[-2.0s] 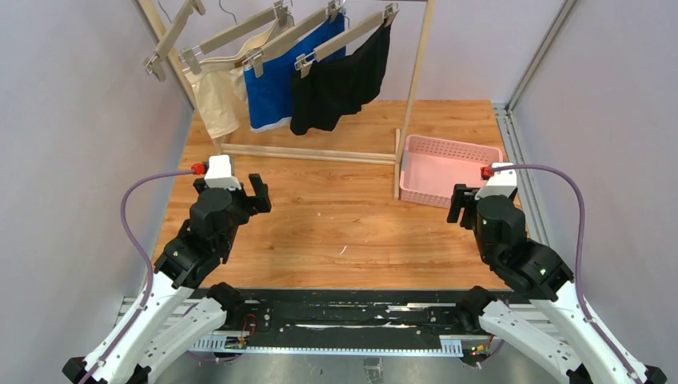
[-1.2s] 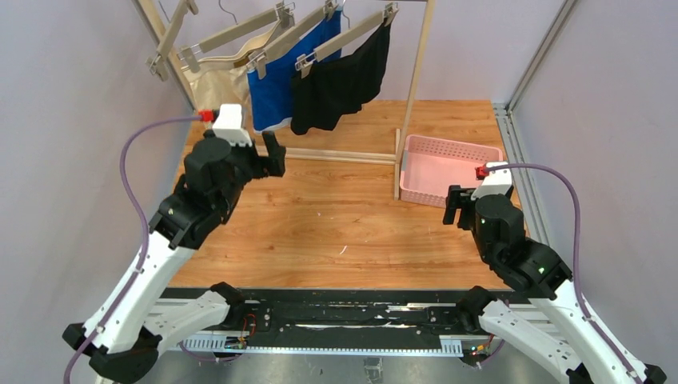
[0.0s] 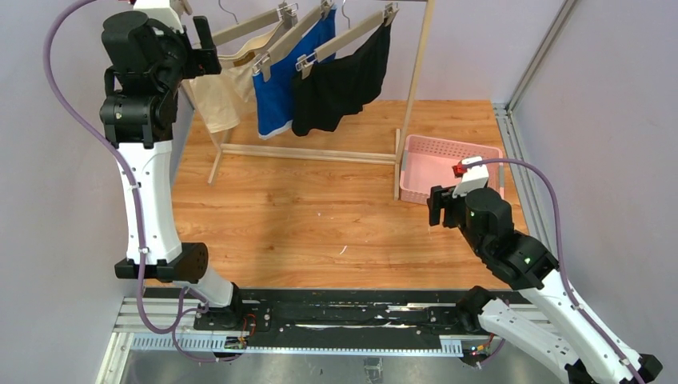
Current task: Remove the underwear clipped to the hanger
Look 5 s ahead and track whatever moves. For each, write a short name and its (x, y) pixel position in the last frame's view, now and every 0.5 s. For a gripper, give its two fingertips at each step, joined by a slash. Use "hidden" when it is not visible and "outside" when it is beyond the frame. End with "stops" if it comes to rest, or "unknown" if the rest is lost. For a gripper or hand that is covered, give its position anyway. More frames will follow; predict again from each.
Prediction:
beige underwear: (232, 78) (233, 78) (236, 77) (240, 77) (246, 76) (251, 78) (252, 80) (255, 78) (260, 70) (256, 70) (247, 70)
left gripper: (155, 22)/(200, 17) (172, 16)/(211, 10) (185, 16)/(218, 10) (194, 17)/(220, 12) (208, 19)/(229, 25) (220, 21)/(238, 44) (221, 28)/(235, 44) (227, 36)/(237, 46) (233, 45)/(240, 54) (230, 46)/(238, 54) (222, 46)/(229, 55)
right gripper: (433, 224)/(461, 227) (432, 226)/(455, 229) (430, 228)/(451, 230) (429, 229)/(447, 232) (427, 230)/(443, 233) (425, 232)/(439, 234) stops

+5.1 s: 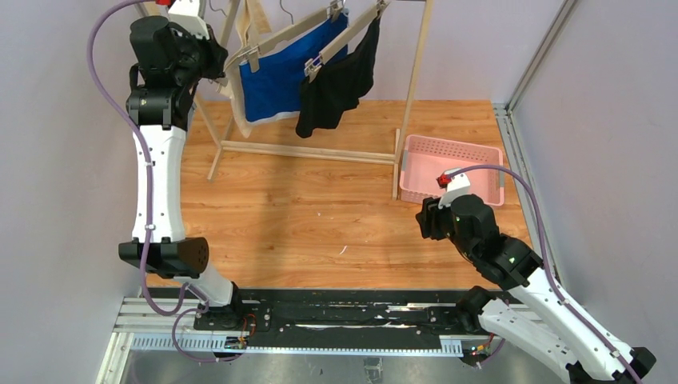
beige underwear: (245, 70) (238, 140) (259, 192) (286, 221) (307, 232) (314, 231) (315, 226) (303, 233) (275, 252) (289, 234) (302, 225)
wooden clip hanger: (227, 30) (230, 85) (253, 153) (283, 188) (303, 201) (311, 200) (313, 194) (314, 192) (316, 186) (318, 154) (326, 133)
left gripper: (220, 47)/(227, 55) (219, 104)/(226, 110) (237, 172)/(244, 179) (260, 206)/(266, 213) (275, 217)/(281, 225) (280, 214)/(286, 223) (282, 209)/(288, 218) (283, 207)/(289, 216) (285, 202)/(290, 210) (289, 176)/(294, 184) (300, 159)/(306, 167)
right gripper: (424, 237)/(438, 238) (423, 236)/(437, 237) (393, 206)/(409, 221) (377, 177)/(374, 202) (370, 152)/(357, 183) (362, 147)/(356, 177) (356, 157)/(356, 182) (360, 159)/(358, 173) (371, 151)/(362, 172) (385, 153)/(371, 169) (368, 141)/(357, 155)

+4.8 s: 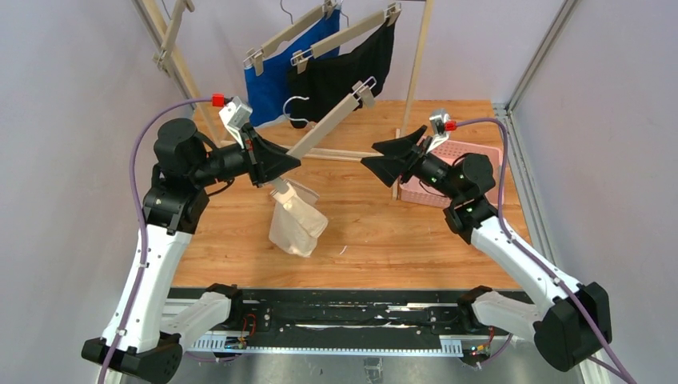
beige underwear: (297, 221) (313, 233) (322, 234) (322, 233) (327, 233) (331, 236) (336, 241) stops
wooden clip hanger: (321, 130) (335, 138) (345, 137) (347, 138) (351, 139) (354, 143) (353, 144) (354, 144) (329, 142) (261, 136) (207, 134)
left gripper: (296, 157)/(301, 164) (310, 164)/(315, 171) (318, 165)/(324, 172) (318, 165)/(327, 177) (313, 167)/(328, 190) (313, 170)/(325, 188) (319, 169)/(327, 183) (323, 170)/(330, 181) (302, 173)/(308, 180) (243, 172)/(248, 178) (199, 168)/(206, 173)
right gripper: (372, 145)/(361, 160) (361, 131)/(348, 144) (352, 130)/(345, 137) (346, 134)/(342, 139) (350, 135)/(346, 141) (355, 139)/(351, 144) (354, 139)/(350, 144) (354, 139)/(350, 144) (360, 157)/(354, 170) (338, 208)/(362, 226) (324, 251)/(350, 274)

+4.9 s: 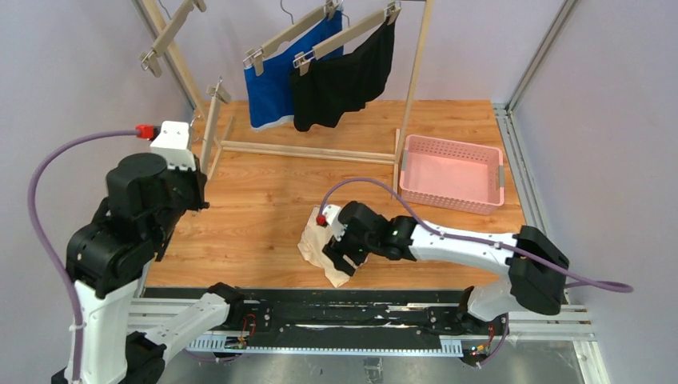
beige underwear: (339, 243) (336, 243) (342, 243) (403, 187) (432, 181) (450, 179) (447, 181) (447, 185) (457, 201) stops
wooden clip hanger: (209, 138) (196, 107) (206, 75) (206, 47) (202, 34) (202, 25) (204, 23) (203, 21) (197, 23) stops
left gripper: (200, 174)/(207, 179) (194, 132)/(202, 136) (198, 95)/(205, 99) (198, 67)/(206, 74) (198, 51)/(205, 56) (200, 40)/(206, 47) (202, 39)/(209, 45) (199, 31)/(208, 43) (174, 8)/(205, 39) (169, 17)/(201, 49) (189, 30)/(223, 60)
right gripper: (324, 250)/(351, 274) (322, 256)/(346, 275) (336, 241)/(354, 258) (418, 176)/(421, 187) (445, 176)/(448, 184) (460, 178)/(465, 184) (459, 181)/(465, 187) (457, 182)/(465, 187) (451, 172)/(472, 177) (439, 183)/(462, 186) (434, 191)/(448, 196)

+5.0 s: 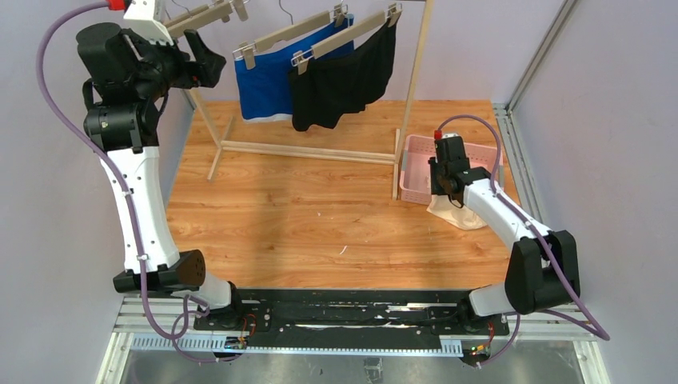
beige underwear: (458, 202) (453, 202) (444, 152) (464, 181) stops
wooden clip hanger: (194, 22) (195, 22) (197, 21) (193, 22) (184, 29) (183, 31) (181, 33) (179, 35) stops
blue underwear: (290, 70) (290, 70) (290, 70) (290, 70) (293, 67) (291, 63) (287, 57) (283, 59) (276, 69) (267, 65) (265, 65)
wooden clip hanger: (290, 33) (290, 33) (290, 33) (290, 33) (295, 30) (295, 28) (287, 22) (281, 22) (271, 27) (263, 25) (261, 22)
wooden clip hanger: (169, 29) (169, 29) (169, 29) (165, 32) (163, 35) stops
left gripper: (191, 31)/(225, 60) (206, 26)/(239, 58) (209, 5)/(247, 36) (233, 0)/(267, 25) (257, 5)/(284, 33) (258, 8)/(283, 36) (261, 16)/(279, 38) (262, 25)/(274, 39) (255, 34)/(266, 44) (250, 34)/(259, 41) (248, 33)/(257, 40)
right gripper: (433, 192)/(447, 196) (440, 182)/(448, 187) (461, 144)/(466, 149) (462, 164)/(468, 170) (452, 171)/(469, 175) (447, 172)/(467, 176) (447, 174)/(466, 178) (445, 176)/(464, 180) (443, 177)/(462, 181) (440, 179)/(459, 182) (437, 180)/(456, 183)

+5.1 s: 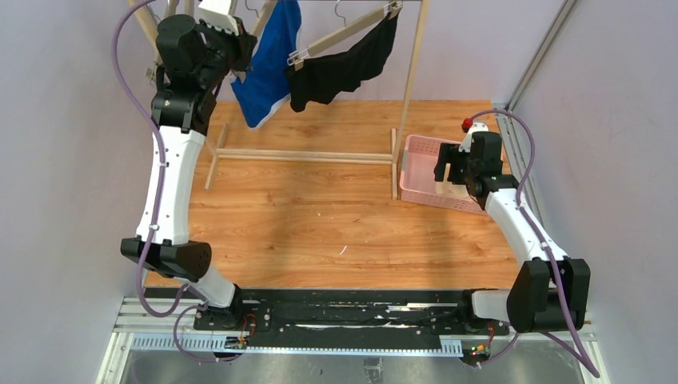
wooden clip hanger: (180, 38) (173, 48) (176, 53) (176, 53) (175, 52) (177, 53) (179, 53) stops
blue underwear: (266, 66) (258, 76) (262, 74) (260, 78) (256, 127) (266, 196) (288, 226) (303, 232) (304, 233) (299, 235) (262, 247)
wooden clip hanger: (262, 22) (252, 34) (253, 34) (253, 37) (252, 89) (269, 161) (290, 194) (303, 207) (306, 205) (307, 201) (308, 188)
black underwear: (342, 66) (330, 98) (336, 76) (329, 93) (332, 83) (332, 93) (334, 88) (333, 81) (342, 78) stops
wooden clip hanger: (343, 33) (334, 44) (337, 39) (334, 44) (336, 41) (336, 45) (337, 46) stops
wooden clip hanger: (164, 38) (147, 57) (154, 54) stops
left gripper: (248, 34)/(256, 40) (241, 47)/(249, 52) (242, 51)/(250, 55) (241, 57)/(249, 61) (239, 104)/(248, 109) (254, 166)/(262, 173) (271, 196)/(277, 205) (282, 207)/(289, 215) (285, 206)/(290, 214) (285, 204)/(291, 212) (288, 190)/(293, 198)
right gripper: (436, 180)/(456, 184) (435, 180)/(454, 184) (434, 181)/(453, 185) (433, 182)/(452, 185) (430, 181)/(447, 185) (415, 175)/(430, 185) (392, 172)/(406, 187) (368, 170)/(364, 189) (354, 177)/(351, 192) (355, 177)/(351, 188) (364, 158)/(354, 182)

